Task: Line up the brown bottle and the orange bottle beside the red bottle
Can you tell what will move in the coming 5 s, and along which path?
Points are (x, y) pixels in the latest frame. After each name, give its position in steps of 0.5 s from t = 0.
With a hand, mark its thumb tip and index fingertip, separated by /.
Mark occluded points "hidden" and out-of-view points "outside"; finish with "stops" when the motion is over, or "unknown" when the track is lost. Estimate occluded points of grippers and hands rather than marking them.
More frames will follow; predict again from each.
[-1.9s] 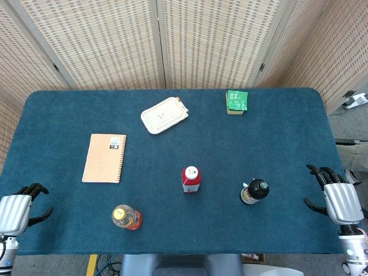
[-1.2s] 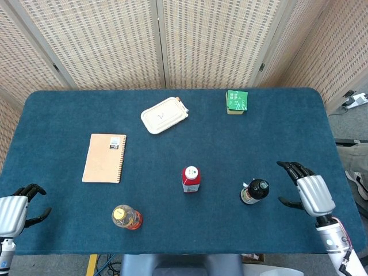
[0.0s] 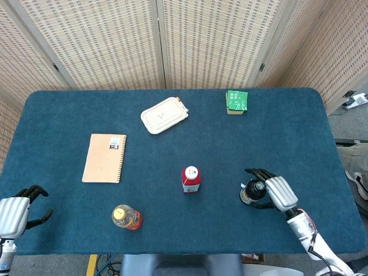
brown bottle: (253, 192) (252, 189) (241, 182) (234, 177) (228, 177) (224, 179) stops
left robot hand: (52, 210)/(48, 195) (53, 210)/(48, 195) (52, 210)/(48, 195) (52, 210)/(47, 195) (52, 210)/(47, 195) (52, 210)/(47, 196) (51, 210)/(47, 196) (51, 210)/(47, 196) (53, 210)/(48, 196) (58, 209)/(54, 190) (70, 220)/(68, 188)
right robot hand: (251, 203)/(245, 170) (248, 198)/(247, 177) (237, 191)/(235, 170) (229, 186)/(227, 165) (224, 187)/(222, 166) (220, 188)/(217, 167) (220, 190)/(216, 168) (221, 192)/(215, 158) (227, 192)/(221, 153) (250, 196)/(244, 154) (268, 204)/(264, 162)

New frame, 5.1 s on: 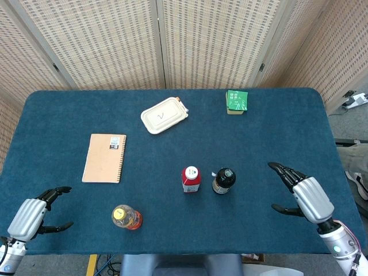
orange bottle with yellow cap: (127, 217) (127, 217) (127, 217) (127, 217) (127, 217) (127, 217) (127, 214) (128, 207) (134, 191) (145, 181) (152, 178)
left robot hand: (73, 223)/(71, 188) (88, 233)/(91, 193) (101, 236)/(106, 195) (112, 235)/(118, 196) (123, 233)/(130, 197) (130, 228)/(135, 200) (132, 224)/(132, 204) (135, 216)/(135, 196) (142, 201)/(141, 181) (153, 191)/(152, 170) (161, 188)/(159, 168)
right robot hand: (271, 205)/(268, 163) (277, 212)/(274, 172) (281, 213)/(280, 174) (284, 214)/(284, 175) (286, 214)/(285, 174) (287, 214)/(286, 174) (286, 214)/(286, 174) (287, 215)/(287, 175) stops

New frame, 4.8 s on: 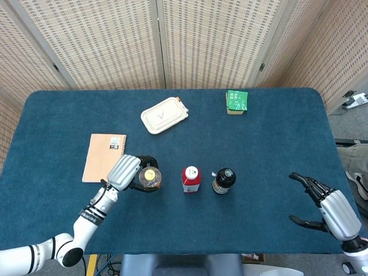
orange bottle with yellow cap: (150, 178) (155, 178) stops
left robot hand: (159, 188)/(158, 168) (163, 187)/(162, 168) (164, 189)/(163, 169) (163, 189)/(162, 170) (162, 189)/(160, 170) (165, 187)/(163, 168) (166, 187)/(164, 168) (163, 188)/(163, 157) (158, 188)/(160, 150) (143, 187)/(143, 149) (109, 189)/(107, 150)

